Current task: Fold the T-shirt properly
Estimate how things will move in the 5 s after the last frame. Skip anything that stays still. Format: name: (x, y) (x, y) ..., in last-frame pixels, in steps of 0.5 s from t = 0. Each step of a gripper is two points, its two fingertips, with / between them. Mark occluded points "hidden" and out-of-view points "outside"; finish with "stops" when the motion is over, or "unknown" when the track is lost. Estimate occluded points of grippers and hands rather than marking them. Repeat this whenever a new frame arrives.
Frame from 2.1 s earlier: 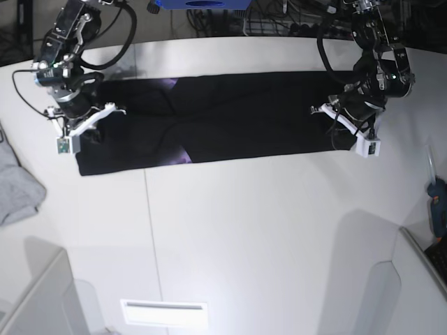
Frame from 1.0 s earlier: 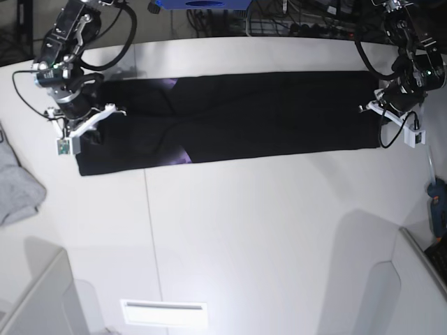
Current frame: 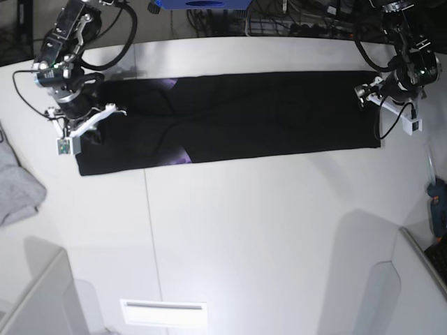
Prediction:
black T-shirt with orange and purple print: (225, 120) (233, 119) (241, 118) (234, 118) (220, 119) (213, 120) (208, 120) (206, 120) (200, 120) stops
robot's left gripper: (392, 105)/(360, 115) (369, 113)/(360, 115) (387, 110)/(385, 110) (353, 113)/(350, 113) (301, 117)/(299, 117) (257, 127)/(254, 127) (247, 129)/(244, 129) (238, 131)/(235, 131) (227, 129)/(225, 128) (227, 129)/(225, 129) (237, 130)/(213, 127)
robot's right gripper: (97, 147)/(97, 147) (97, 147)/(97, 147) (98, 147)/(97, 147) (108, 147)/(108, 147) stops

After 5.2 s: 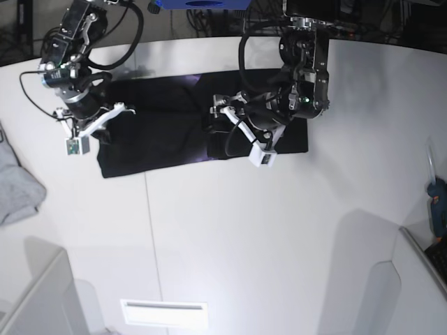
black T-shirt with orange and purple print: (200, 120) (200, 120) (200, 120) (200, 120) (199, 121) (198, 121) (194, 127) (208, 127) (225, 125) (232, 124) (234, 122)
robot's left gripper: (236, 132)/(204, 128) (319, 132)/(319, 132) (371, 96)/(371, 96) (347, 105)/(347, 105) (324, 112)/(324, 112) (304, 115)/(304, 115) (279, 128)/(279, 128) (276, 128)/(276, 128) (278, 123)/(278, 123) stops
robot's right gripper: (107, 147)/(107, 147) (117, 151)/(95, 153) (108, 147)/(89, 147) (116, 141)/(100, 139) (129, 135)/(114, 134) (118, 137)/(116, 136) (120, 154)/(118, 154) (159, 151)/(156, 151) (206, 138)/(203, 139) (226, 137)/(223, 138) (243, 126)/(240, 127)

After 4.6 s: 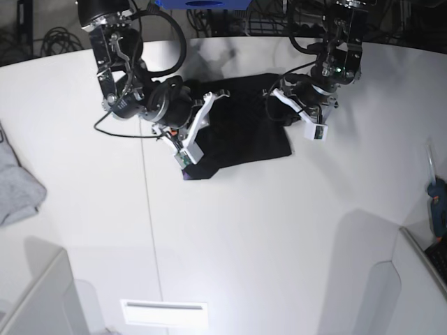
robot's left gripper: (278, 123)/(278, 123) (278, 119)/(278, 119) (346, 100)/(346, 100) (364, 89)/(364, 89) (375, 89)/(375, 89) (388, 89)/(388, 89) (398, 85)/(398, 85) (405, 83)/(405, 83) (403, 82)/(403, 82) (403, 83)/(403, 83) (356, 89)/(356, 89)
robot's right gripper: (224, 133)/(221, 134) (241, 125)/(238, 126) (249, 120)/(233, 127) (267, 119)/(250, 129) (267, 125)/(252, 132) (303, 113)/(292, 122) (284, 132)/(284, 132) (203, 161)/(203, 161) (242, 130)/(242, 130) (289, 131)/(289, 131) (220, 131)/(220, 131)

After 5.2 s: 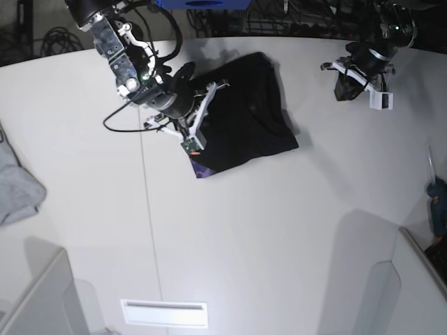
black T-shirt with orange and purple print: (235, 115) (235, 115) (235, 115) (246, 113) (258, 111) (244, 111) (213, 103) (206, 110) (204, 109) (205, 124) (198, 133)
robot's left gripper: (336, 99)/(336, 99) (301, 112)/(272, 105) (283, 115)/(260, 120) (277, 110)/(274, 111) (304, 126)/(300, 125) (263, 149)/(260, 145) (219, 148)/(218, 144) (202, 154)/(202, 149) (187, 149)/(187, 145) (181, 173)/(181, 165) (191, 199)/(188, 172)
robot's right gripper: (208, 128)/(208, 128) (183, 136)/(183, 136) (184, 132)/(184, 132) (172, 138)/(172, 138) (172, 141)/(172, 141) (117, 141)/(117, 141) (106, 130)/(106, 130) (130, 111)/(130, 111) (158, 94)/(158, 94) stops

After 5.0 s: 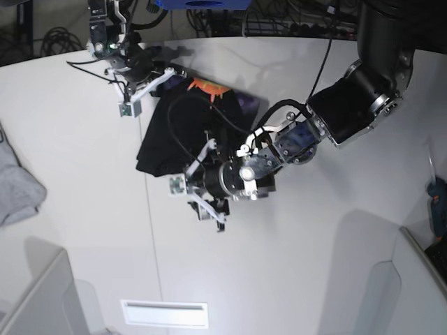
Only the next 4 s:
black T-shirt with orange and purple print: (198, 133) (198, 133) (199, 133) (205, 130) stops
robot's left gripper: (191, 199)/(188, 172) (263, 159)/(263, 158) (258, 114)/(258, 114) (252, 97)/(251, 96) (309, 130)/(309, 130) (312, 80)/(312, 80) (310, 10)/(310, 10) outside outside
robot's right gripper: (158, 97)/(158, 97) (126, 132)/(126, 132) (143, 158)/(143, 157) (160, 159)/(160, 159) (130, 163)/(130, 163) (118, 86)/(118, 86) (102, 17)/(101, 17) outside outside

